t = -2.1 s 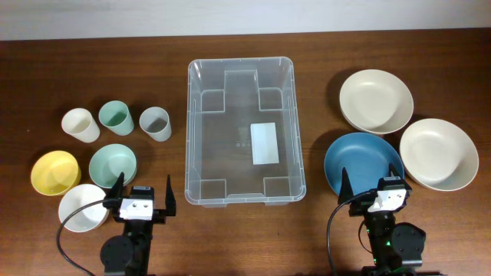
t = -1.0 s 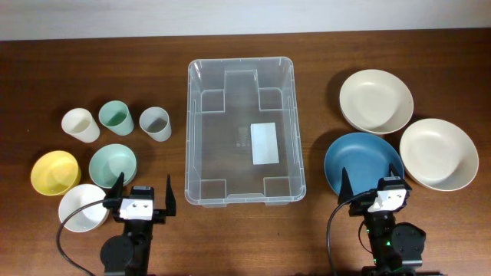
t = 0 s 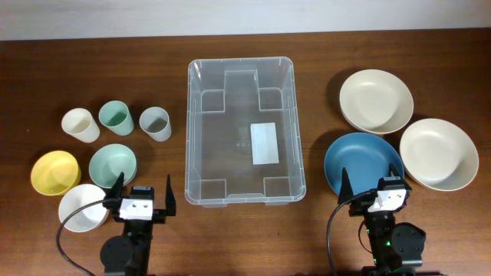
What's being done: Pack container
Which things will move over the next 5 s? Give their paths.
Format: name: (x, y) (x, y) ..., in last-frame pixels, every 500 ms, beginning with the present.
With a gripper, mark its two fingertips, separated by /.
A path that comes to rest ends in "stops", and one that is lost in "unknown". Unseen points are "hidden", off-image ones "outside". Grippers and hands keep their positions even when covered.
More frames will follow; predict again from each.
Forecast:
large blue bowl: (363, 169) (363, 169) (363, 169) (363, 169) (363, 169) (363, 169) (363, 168) (362, 168) (361, 166) (343, 133) (322, 92)
robot's left gripper: (124, 173)/(167, 175) (124, 173)/(167, 175) (119, 175)/(163, 176) (115, 162)/(161, 161) (109, 147)/(156, 146) (112, 145)/(158, 144) (113, 144)/(159, 143) (112, 143)/(158, 142) stops
robot's right gripper: (345, 169)/(386, 165) (345, 168)/(384, 167) (354, 167)/(394, 172) (379, 160)/(421, 176) (391, 169)/(424, 193) (381, 178)/(406, 203) (379, 181)/(393, 197) (384, 187)/(387, 191) (386, 189)/(386, 189) (391, 169)/(391, 169) (372, 100)/(372, 100)

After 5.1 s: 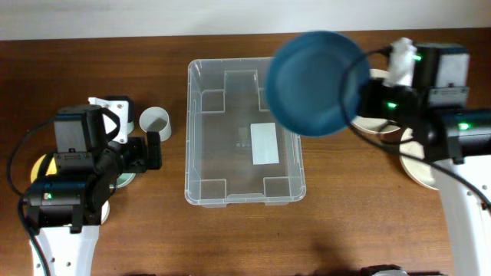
large blue bowl: (318, 84) (284, 91) (250, 97) (246, 112) (247, 118) stops
large cream bowl: (439, 154) (439, 154) (439, 154) (439, 154) (439, 154) (439, 154) (439, 154) (439, 154) (436, 154) (427, 153) (426, 154)
robot's left gripper: (112, 140)/(158, 139) (113, 140)/(158, 139) (69, 153)/(115, 139) (65, 155)/(110, 138) (77, 147)/(121, 134) stops
robot's right gripper: (356, 88)/(356, 88) (284, 97)/(284, 97) (277, 89)/(277, 89) (274, 89)/(278, 88) (313, 70)/(333, 72) (486, 113)/outside (451, 165)/(464, 196) (437, 170)/(447, 197) (432, 178)/(439, 197) (435, 187)/(436, 188) (435, 189)/(435, 189)

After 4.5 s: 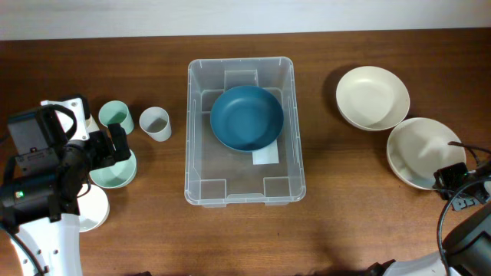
robot's right gripper: (435, 187)/(435, 188) (436, 188)/(436, 188) (488, 120)/(488, 120) (479, 151)/(486, 161) (438, 175)/(447, 186) (438, 176)/(446, 186) (466, 178)/(474, 191) (445, 174)/(455, 191) (434, 172)/(445, 188) (433, 184)/(435, 187) (433, 183)/(433, 183)

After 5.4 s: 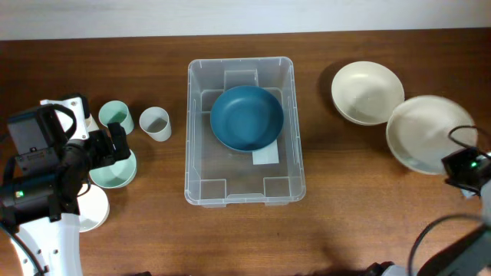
large cream bowl: (431, 135) (393, 85) (291, 74) (247, 104) (249, 116) stops
large cream bowl: (367, 94) (367, 94) (367, 94) (367, 94) (367, 94) (367, 94) (367, 94) (365, 92) (361, 90) (355, 90) (351, 79)
robot's right gripper: (450, 163)/(450, 163) (424, 103)/(424, 103) (309, 64)/(309, 64) (277, 97)/(280, 97) (322, 54)/(343, 58) (432, 79)/(450, 100) (392, 95)/(409, 112) (369, 103)/(386, 117) (378, 112)/(380, 113) (376, 110)/(376, 110) (378, 98)/(378, 98)

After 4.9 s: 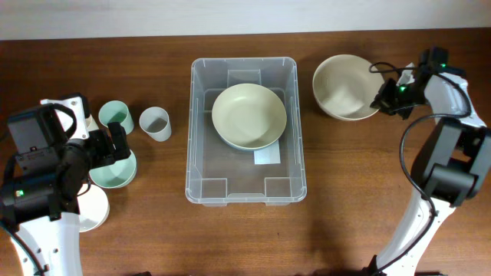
large cream bowl: (348, 87) (360, 44) (246, 83) (244, 97) (250, 114) stops
robot's left gripper: (79, 143)/(124, 132) (79, 143)/(124, 132) (79, 143)/(124, 132) (79, 143)/(124, 132) (79, 143)/(124, 132) (79, 142)/(124, 131) (79, 142)/(124, 131) (79, 143)/(124, 132) (81, 144)/(126, 133) (107, 157)/(147, 150) (112, 165)/(149, 160)
robot's right gripper: (373, 104)/(373, 104) (384, 56)/(384, 56) (283, 80)/(283, 80) (277, 91)/(278, 91) (277, 89)/(287, 88) (378, 45)/(419, 61) (423, 117)/(460, 146) (404, 138)/(447, 164) (344, 180)/(380, 197) (342, 173)/(377, 189) (342, 173)/(377, 189)

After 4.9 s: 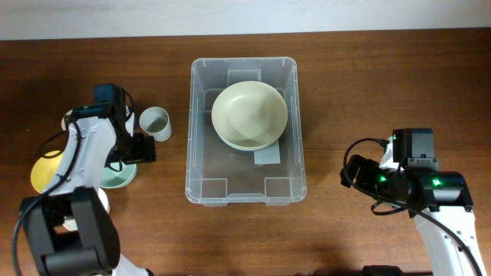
small mint green bowl: (113, 166) (113, 166) (113, 166) (120, 167) (124, 168) (118, 162) (156, 164) (204, 168) (253, 172) (262, 172) (262, 172)
grey cup: (156, 124) (156, 124) (156, 124) (162, 122) (166, 120) (166, 120) (166, 120) (166, 120) (166, 120) hidden (166, 120)
robot's left gripper: (111, 165)/(149, 160) (124, 175)/(149, 172) (133, 174)/(140, 173) (137, 174)/(137, 174) (149, 169)/(149, 169) (142, 161)/(142, 161) (193, 124)/(193, 124) (272, 157)/(272, 157) (285, 180)/(291, 186) (274, 159)/(287, 172) (155, 92)/(183, 98)
robot's right gripper: (342, 173)/(377, 189) (342, 173)/(377, 189) (344, 173)/(379, 189) (344, 173)/(379, 189) (344, 173)/(379, 189) (346, 173)/(381, 189) (354, 171)/(390, 191) (368, 170)/(402, 195) stops

